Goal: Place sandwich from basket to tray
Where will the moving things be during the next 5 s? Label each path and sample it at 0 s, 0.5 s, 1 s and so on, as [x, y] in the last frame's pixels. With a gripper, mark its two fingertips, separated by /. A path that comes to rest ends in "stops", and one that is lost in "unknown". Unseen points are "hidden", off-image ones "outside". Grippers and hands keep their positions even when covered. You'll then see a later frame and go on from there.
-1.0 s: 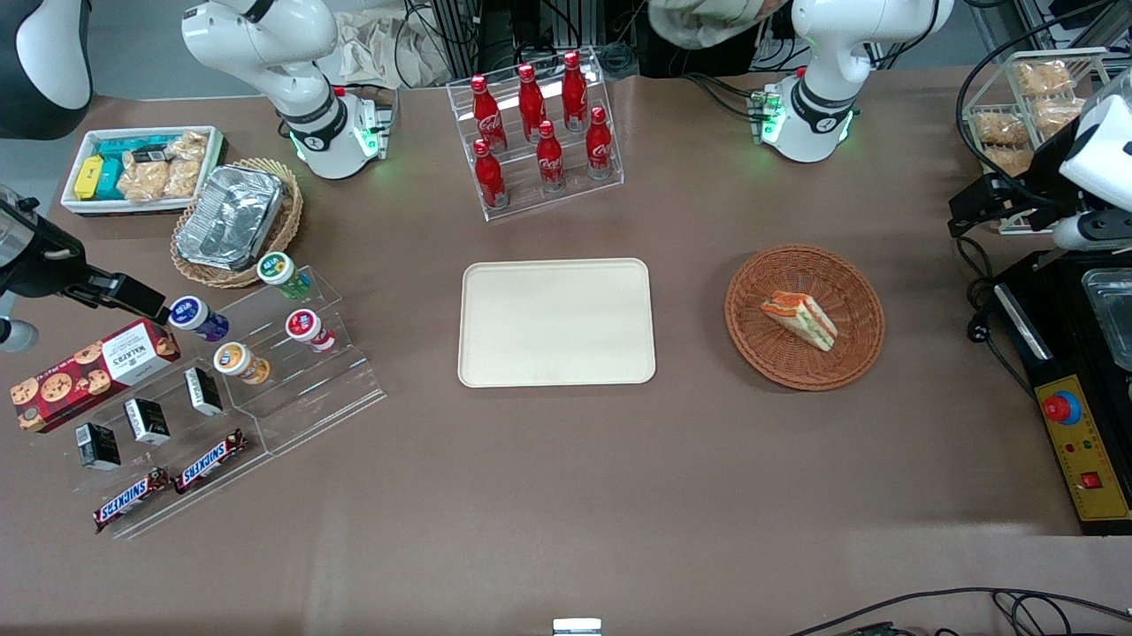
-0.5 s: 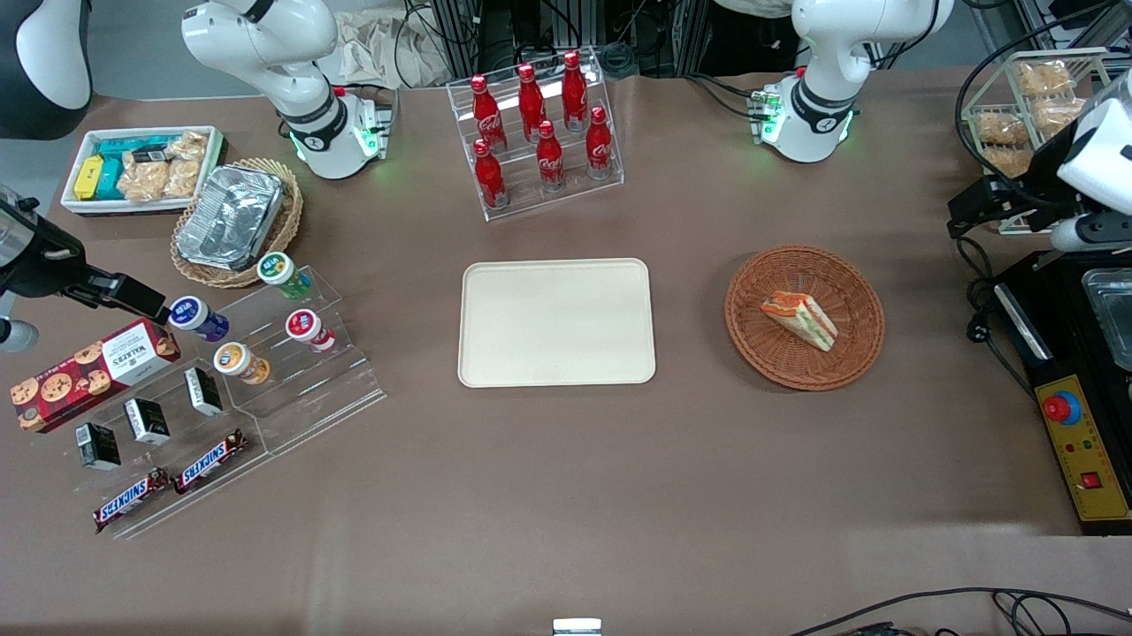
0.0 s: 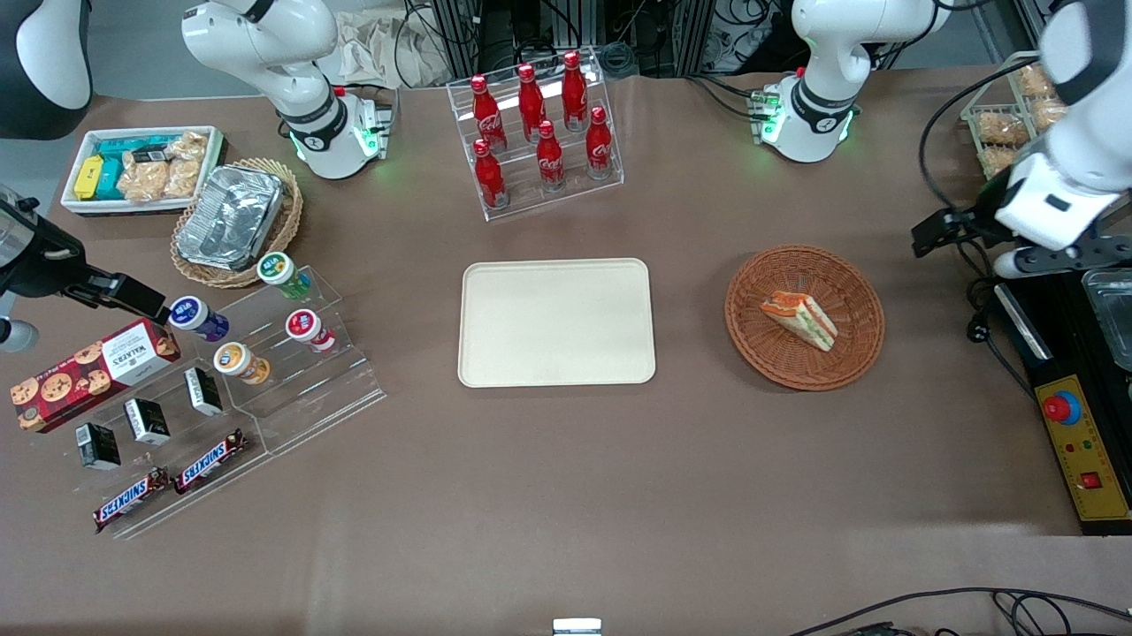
triangular sandwich: [801, 320] [801, 320] [801, 320] [801, 320] [801, 320] [802, 319] [817, 304] [850, 284] [870, 274] [837, 261] [772, 261]
gripper: [919, 251]/[981, 242] [845, 275]/[890, 253] [824, 305]/[851, 274] [803, 318]/[826, 285] [797, 322]/[821, 288] [800, 324]/[818, 297] [821, 307]/[828, 296] [852, 286]/[859, 280] [888, 271]/[895, 267] [850, 262]/[858, 259] [779, 254]/[787, 252]

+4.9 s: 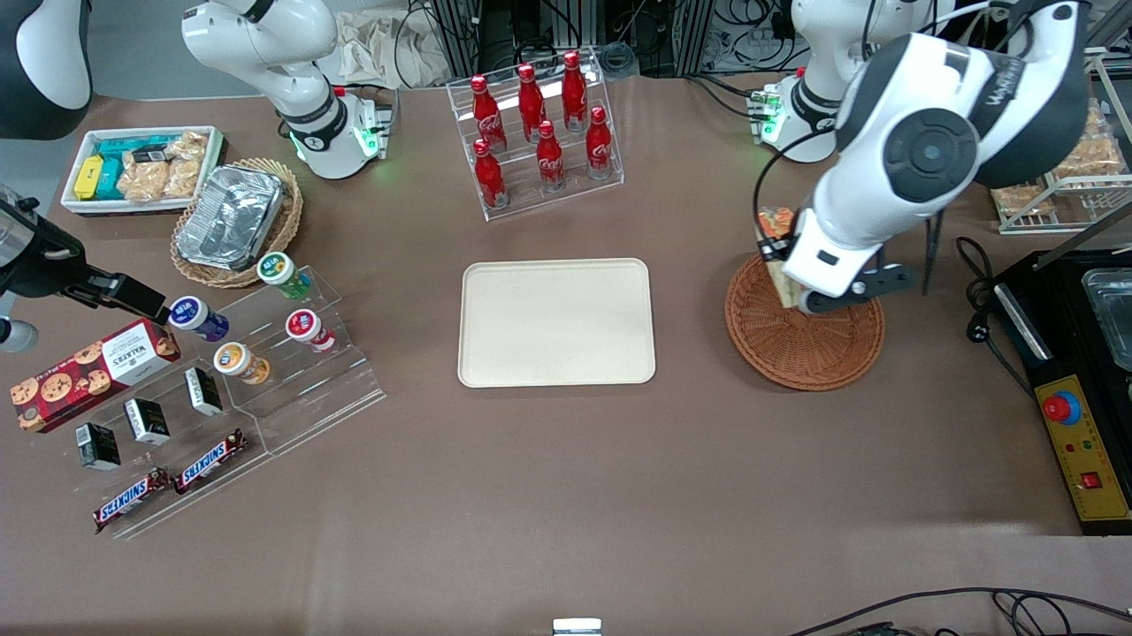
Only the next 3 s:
triangular sandwich: [782, 254] [717, 294] [645, 315] [638, 322] [630, 328] stops
gripper: [787, 254]/[795, 251] [718, 276]/[725, 274] [641, 295]/[648, 294] [623, 315]/[630, 314] [618, 325]/[640, 323] [678, 334]/[730, 326] [787, 317]/[846, 310]

